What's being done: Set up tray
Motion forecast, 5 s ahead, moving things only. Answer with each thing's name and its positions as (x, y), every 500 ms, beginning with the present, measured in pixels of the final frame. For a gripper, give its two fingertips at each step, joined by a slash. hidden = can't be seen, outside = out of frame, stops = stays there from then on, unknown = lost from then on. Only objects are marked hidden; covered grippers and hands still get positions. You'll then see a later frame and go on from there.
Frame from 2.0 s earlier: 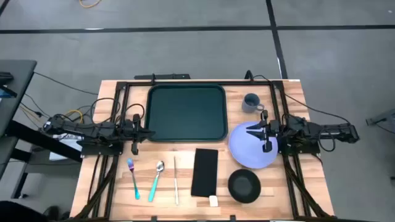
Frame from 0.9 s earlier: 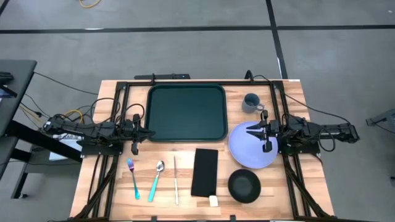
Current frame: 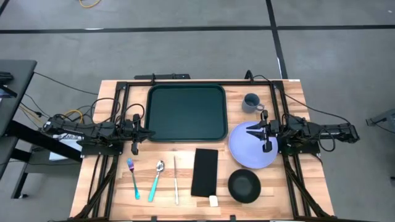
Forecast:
robot's right gripper: (246, 131)/(246, 129) (246, 132)/(246, 129) (248, 127)/(248, 125) (264, 102)/(263, 101) (243, 94)/(244, 93) (247, 92)/(249, 90) (249, 103)/(251, 102) (246, 105)/(248, 103) (244, 106)/(249, 102) (245, 108)/(250, 104) (243, 110)/(247, 107)

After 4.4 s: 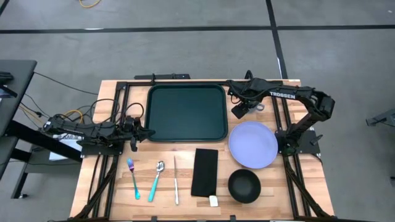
gray mug: (251, 103) (250, 102) (249, 101) (237, 92) (222, 86) (216, 86) (216, 87) stops
robot's right gripper: (245, 109)/(250, 105) (243, 110)/(248, 106) (245, 108)/(245, 107) (224, 96)/(224, 95) (212, 92)/(212, 91) (211, 94)/(211, 94) (209, 94)/(209, 94) (208, 95)/(208, 95) (212, 96)/(213, 94) (210, 93)/(212, 89) (209, 94)/(213, 88)

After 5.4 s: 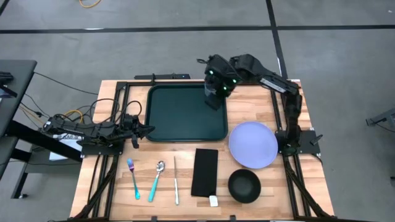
lavender plate: (253, 145) (253, 145) (253, 145) (253, 142) (254, 140) (250, 134) (226, 119) (205, 120) (203, 121) (201, 120) (201, 116)
robot's right gripper: (211, 104)/(216, 97) (227, 132)/(235, 128) (228, 148)/(235, 144) (227, 153)/(234, 150) (232, 150)/(233, 150) (231, 142)/(231, 142) (218, 138)/(218, 138) (208, 140)/(208, 140) (202, 141)/(202, 140) (199, 139)/(199, 139) (198, 133)/(198, 133)

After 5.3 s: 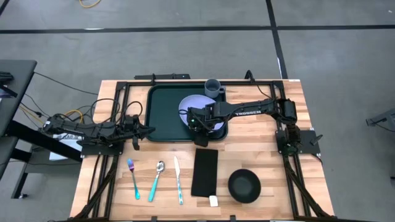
black bowl: (244, 186) (244, 186) (244, 186) (244, 186) (244, 186) (244, 186) (244, 186) (243, 185) (233, 181) (215, 154) (204, 124)
robot's right gripper: (198, 132)/(198, 132) (200, 135)/(200, 135) (200, 138)/(200, 135) (196, 138)/(200, 132) (216, 146)/(221, 140) (250, 163)/(257, 162) (257, 184)/(263, 183) (256, 187)/(262, 187) (253, 189)/(254, 189) (226, 151)/(226, 151) (214, 116)/(214, 116)

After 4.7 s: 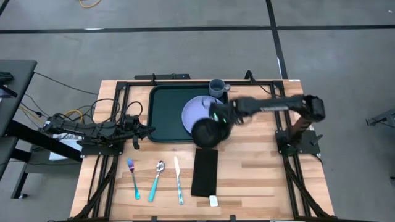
black bowl: (207, 133) (202, 118) (205, 112) stops
robot's left gripper: (156, 129)/(156, 129) (156, 129)/(156, 129) (156, 130)/(156, 130) (157, 130)/(157, 130) (157, 130)/(157, 130) (157, 133)/(157, 133) (162, 133)/(162, 135) (183, 139)/(183, 142) (198, 148)/(199, 151) stops
robot's right gripper: (218, 131)/(218, 131) (213, 114)/(213, 114) (216, 109)/(216, 109) (216, 110)/(216, 110) (215, 111)/(217, 110) (220, 103)/(222, 102) (220, 115)/(223, 111) (225, 139)/(228, 132) (251, 164)/(251, 159) (259, 171)/(258, 165) (260, 172)/(260, 167)

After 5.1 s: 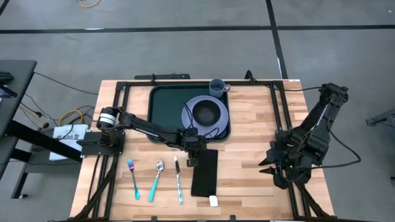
black napkin with white tag: (205, 173) (205, 174) (206, 175) (205, 174) (193, 164) (179, 153) (172, 143) (167, 132) (163, 122) (162, 116) (163, 114)
robot's left gripper: (200, 148)/(200, 153) (201, 151)/(201, 156) (201, 154)/(201, 158) (199, 155)/(199, 156) (183, 147)/(183, 147) (166, 134)/(166, 134) (155, 125)/(155, 125) (149, 114)/(149, 114) (155, 102)/(155, 102) (160, 100)/(160, 100) (158, 98)/(159, 98)
robot's right gripper: (260, 172)/(259, 166) (260, 171)/(259, 166) (260, 171)/(260, 165) (260, 171)/(260, 165) (261, 169)/(260, 164) (260, 167)/(259, 161) (258, 165)/(258, 160) (241, 144)/(243, 139) (232, 129)/(235, 125) (231, 120)/(233, 116) (231, 118)/(233, 114)

